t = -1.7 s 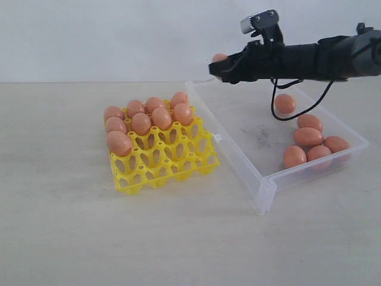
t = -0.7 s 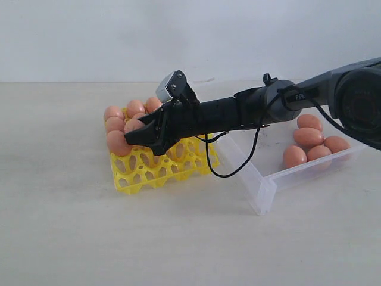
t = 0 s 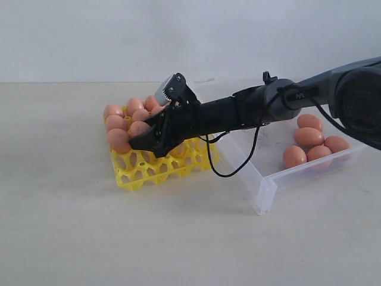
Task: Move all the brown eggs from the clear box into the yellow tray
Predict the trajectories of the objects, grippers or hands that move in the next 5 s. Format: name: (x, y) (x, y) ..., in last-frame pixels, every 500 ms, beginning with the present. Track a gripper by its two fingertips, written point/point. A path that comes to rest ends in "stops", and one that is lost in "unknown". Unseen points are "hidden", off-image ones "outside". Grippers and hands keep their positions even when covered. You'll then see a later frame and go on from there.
brown egg: (139, 132) (144, 130) (147, 129) stops
robot's right gripper: (132, 142)/(143, 126) (135, 129)/(151, 112) (141, 120)/(145, 115) (153, 137)/(153, 137) (169, 68)/(169, 68) (257, 24)/(257, 24) outside outside outside (277, 82)/(298, 76) (272, 93)/(296, 85)

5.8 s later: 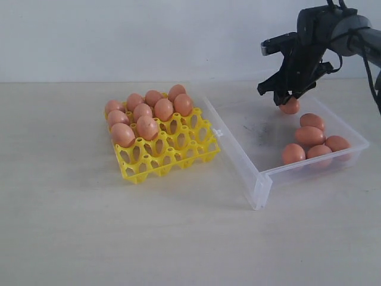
brown egg: (289, 104) (277, 108) (258, 94) (215, 76) (203, 74) (169, 108) (164, 113) (163, 117) (169, 120) stops
brown egg: (310, 136) (310, 136) (310, 136) (305, 132) (302, 131) (302, 131) (303, 131) (304, 131) (306, 131) stops
robot's right gripper: (278, 101)/(294, 96) (263, 107)/(281, 104) (246, 93)/(261, 91) (205, 73)/(216, 67) (201, 72)/(207, 64) (156, 121)/(160, 108) (158, 121)/(162, 109) (159, 124)/(164, 112) (159, 127)/(169, 110) (191, 61)/(199, 46) (198, 33)/(198, 33)

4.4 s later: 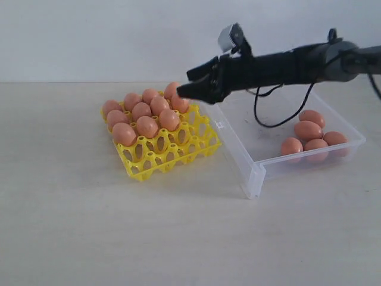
robot's right gripper: (180, 88)/(188, 72) (203, 39)/(203, 38) (131, 97)/(131, 97) (130, 54)/(130, 54) outside (278, 3)/outside (319, 91)/(337, 78) (305, 69)/(312, 63) (306, 69)/(306, 69) (298, 107)/(331, 87) (296, 110)/(314, 93)

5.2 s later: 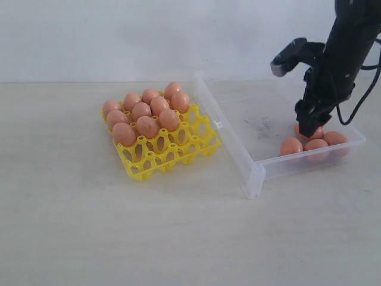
brown egg: (147, 127) (147, 127) (147, 127) (147, 127) (147, 127) (147, 127) (147, 127) (146, 127) (143, 127) (133, 129) (133, 129)
brown egg: (169, 120) (169, 120) (169, 120) (169, 120) (169, 120) (169, 120) (169, 120) (167, 120) (164, 122) (155, 125) (155, 124)
brown egg: (308, 130) (310, 132) hidden hidden (220, 74) (208, 84) (193, 95) (183, 102) (178, 107) (175, 114) (176, 114)
yellow egg tray: (161, 136) (161, 136) (161, 136) (161, 136) (161, 136) (161, 136) (161, 136) (159, 137) (157, 138) (147, 139) (147, 139)
robot's right gripper: (304, 130)/(322, 110) (304, 137)/(318, 114) (301, 140)/(311, 124) (255, 85)/(271, 79) (216, 72)/(224, 64) (184, 106)/(191, 97) (179, 104)/(186, 95) (179, 109)/(186, 100) (168, 114)/(176, 104) (166, 119)/(174, 109) (167, 123)/(176, 114)

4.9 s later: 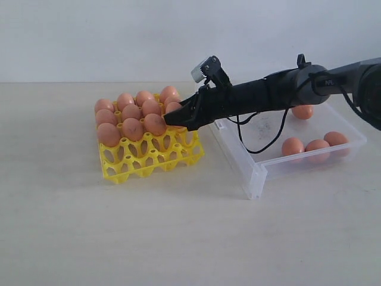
brown egg: (303, 110) (303, 110) (309, 108) (309, 108) (309, 108) (306, 108) (292, 103) (281, 98) hidden (243, 64) (206, 65)
robot's right gripper: (167, 123)/(176, 114) (166, 124)/(179, 111) (188, 63)/(206, 50) (276, 87)/(302, 79) (290, 99)/(319, 93) (287, 112)/(314, 105) (290, 104)/(307, 100) (286, 94)/(303, 92) (251, 99)/(264, 89) (257, 60)/(275, 55) (198, 60)/(211, 56)

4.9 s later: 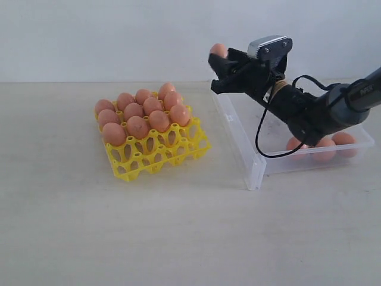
brown egg: (137, 127) hidden hidden (137, 127) (138, 125) (142, 120) stops
brown egg: (159, 121) hidden hidden hidden (160, 119) hidden (164, 114) stops
brown egg: (218, 55) (172, 92) (126, 129) (118, 142) (119, 142) (123, 139) stops
yellow egg tray: (151, 137) (151, 137) (151, 137) (151, 137) (153, 135) (156, 130) stops
robot's right gripper: (212, 58)/(227, 53) (141, 111)/(149, 101) (107, 147)/(116, 133) (114, 148)/(124, 137) (117, 147)/(129, 137) (117, 146)/(134, 132) (132, 93)/(152, 77) (231, 59)/(250, 59) (235, 64)/(235, 64) (314, 92)/(317, 91) (281, 123)/(310, 126)

